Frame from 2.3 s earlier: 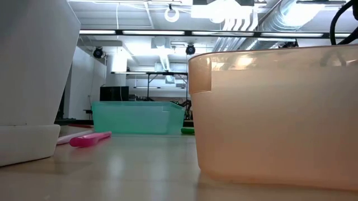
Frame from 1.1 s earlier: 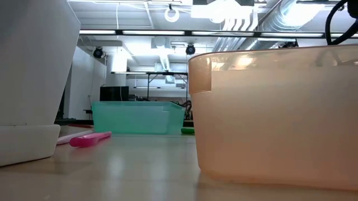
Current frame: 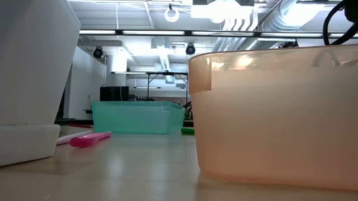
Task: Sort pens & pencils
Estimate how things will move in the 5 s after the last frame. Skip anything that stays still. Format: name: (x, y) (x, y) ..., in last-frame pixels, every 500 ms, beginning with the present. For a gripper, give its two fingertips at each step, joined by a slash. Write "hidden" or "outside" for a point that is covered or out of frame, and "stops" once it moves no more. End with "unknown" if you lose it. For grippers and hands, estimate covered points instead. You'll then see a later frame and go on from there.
grey pen: hidden hidden hidden hidden hidden hidden hidden (165, 80) (158, 88) hidden hidden
robot's left gripper: (54, 52)/(49, 47) (54, 52)/(49, 47) (55, 52)/(49, 47) (55, 52)/(49, 47) (55, 52)/(49, 47) (55, 52)/(49, 46) (57, 50)/(52, 45) (57, 50)/(52, 45) (55, 50)/(50, 44) (61, 52)/(57, 47) (75, 64)/(73, 62)
robot's right gripper: outside outside outside outside (316, 74)/(317, 74) (265, 57)/(265, 57) (206, 55)/(206, 56) (172, 71)/(173, 72) (158, 79)/(160, 80) (155, 75)/(159, 79) (153, 40)/(155, 45)

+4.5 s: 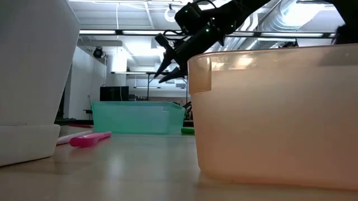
robot's left gripper: (61, 52)/(57, 47) (75, 64)/(73, 62) (94, 51)/(96, 49) (98, 74)/(100, 73) (97, 82)/(100, 81) (89, 88)/(94, 88) (88, 95)/(93, 94) (87, 101)/(94, 100) (86, 108)/(93, 108) (87, 109)/(93, 108) (82, 108)/(85, 107)
robot's right gripper: (155, 75)/(159, 79) (153, 40)/(155, 45) (177, 25)/(180, 29) (186, 28)/(189, 32) (195, 40)/(197, 43) (195, 40)/(198, 44) (197, 41)/(199, 45) (197, 41)/(199, 45) (199, 41)/(200, 45) (203, 43)/(205, 46) (205, 44)/(206, 48)

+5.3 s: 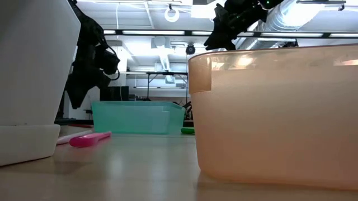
robot's left gripper: (74, 106)/(77, 105) (77, 106)/(80, 105) (104, 108)/(111, 107) (99, 109)/(106, 108) (91, 109)/(98, 109) (83, 110)/(90, 110) (87, 117)/(94, 117) (83, 116)/(90, 116) (79, 122)/(86, 122) stops
robot's right gripper: (205, 44)/(206, 48) (204, 43)/(205, 46) (204, 43)/(205, 46) (204, 42)/(205, 45) (204, 42)/(205, 45) (210, 48)/(211, 51) (212, 50)/(213, 53) stops

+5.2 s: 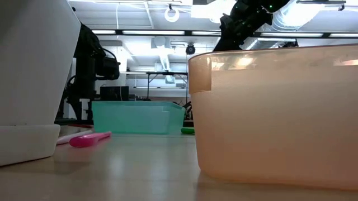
red pen: (81, 126) (81, 126) (81, 126) (83, 126) (84, 126) (85, 123) (88, 118) (104, 102) (119, 87) (132, 85) (139, 88)
robot's left gripper: (80, 122)/(87, 121) (82, 124)/(89, 124) (82, 124)/(89, 124) (83, 124)/(88, 124) (86, 124)/(87, 124) (88, 123)/(88, 123) (86, 115)/(86, 115) (95, 99)/(95, 99) (117, 86)/(118, 86) (133, 83)/(134, 83) (136, 88)/(138, 87)

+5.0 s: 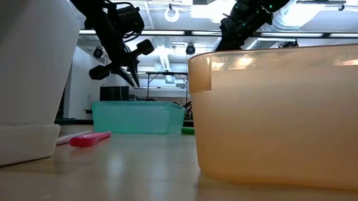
teal plastic bin: (138, 118) (138, 118) (138, 118) (138, 118) (138, 118) (139, 118) (143, 118) (145, 118) (145, 118) (149, 118) (152, 118)
robot's left gripper: (136, 88)/(138, 87) (134, 89)/(143, 84) (120, 89)/(130, 86) (103, 92)/(112, 91) (109, 105)/(118, 104) (112, 110)/(121, 109) (116, 109)/(125, 108) (119, 109)/(129, 107) (112, 111)/(122, 110) (124, 113)/(133, 111) (121, 110)/(131, 109)

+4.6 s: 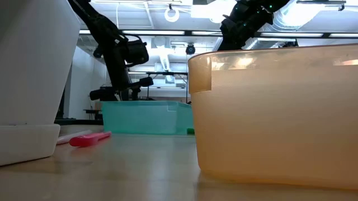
robot's left gripper: (126, 114)/(135, 112) (116, 108)/(125, 107) (108, 109)/(118, 109) (109, 113)/(118, 113) (109, 116)/(119, 116) (108, 118)/(118, 118) (110, 118)/(120, 118) (111, 122)/(121, 122) stops

